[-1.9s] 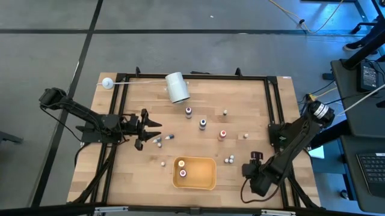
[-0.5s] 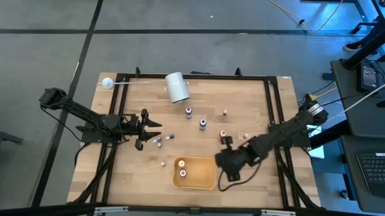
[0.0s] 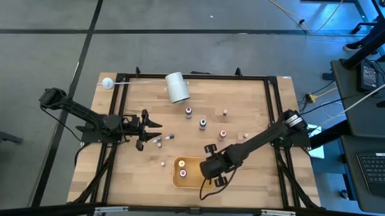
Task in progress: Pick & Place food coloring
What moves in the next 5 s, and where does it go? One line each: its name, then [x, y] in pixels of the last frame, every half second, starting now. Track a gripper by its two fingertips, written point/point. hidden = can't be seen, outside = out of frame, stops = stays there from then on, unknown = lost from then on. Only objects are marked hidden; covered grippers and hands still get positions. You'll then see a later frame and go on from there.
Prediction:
robot's right gripper: [209, 169]/[208, 166] [210, 170]/[209, 166] [210, 170]/[209, 166] [210, 170]/[209, 166] [210, 171]/[208, 164] [226, 166]/[225, 158] [226, 162]/[226, 155] [226, 164]/[225, 157] [226, 163]/[226, 159] [223, 158]/[222, 155] [208, 169]/[207, 166]

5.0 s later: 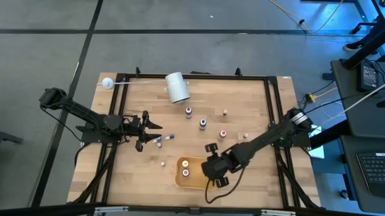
robot's right gripper: [208, 169]/[207, 166] [205, 170]/[204, 168] [205, 171]/[203, 167] [214, 170]/[213, 164] [232, 164]/[232, 159] [240, 151]/[241, 146] [246, 137]/[248, 133] [245, 137]/[247, 134] [242, 135]/[247, 128] [244, 139]/[248, 133] [243, 139]/[246, 135]

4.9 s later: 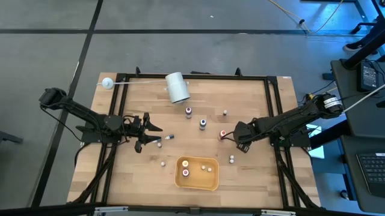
robot's right gripper: [243, 139]/[246, 135] [244, 137]/[245, 135] [230, 143]/[231, 140] [210, 170]/[210, 167] [208, 178]/[208, 175] [209, 179]/[208, 175] [210, 181]/[209, 177] [210, 181]/[209, 177] [210, 181]/[209, 176] [219, 173]/[217, 166] [236, 156]/[237, 149]

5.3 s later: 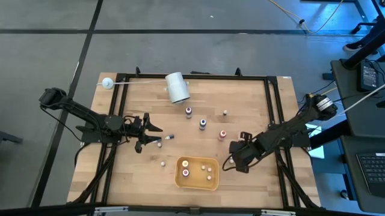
robot's right gripper: [235, 158]/[236, 152] [232, 157]/[233, 150] [232, 159]/[232, 151] [231, 159]/[231, 154] [233, 158]/[233, 155] [214, 164]/[213, 161] [204, 177]/[203, 173] [205, 177]/[204, 173] [205, 177]/[204, 172] [209, 178]/[207, 171] [227, 170]/[226, 163]

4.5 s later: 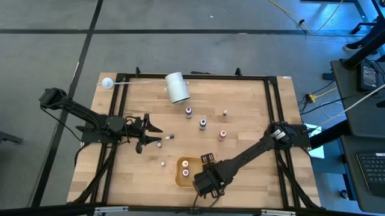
robot's right gripper: [209, 178]/[207, 171] [227, 170]/[226, 163] [232, 165]/[232, 158] [231, 167]/[231, 160] [231, 164]/[231, 161] [220, 167]/[220, 164] [204, 184]/[204, 181] [205, 183]/[204, 180] [206, 183]/[205, 179] [209, 181]/[208, 176] [222, 168]/[221, 163]

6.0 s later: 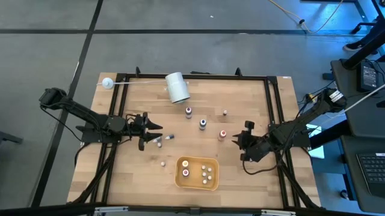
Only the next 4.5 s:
robot's left gripper: [163, 128]/[163, 134] [163, 128]/[163, 134] [163, 128]/[163, 134] [169, 118]/[170, 123] [184, 104]/[187, 109] [197, 95]/[201, 99] [197, 96]/[201, 101] [195, 101]/[200, 106] [188, 102]/[193, 109] [186, 108]/[191, 115]

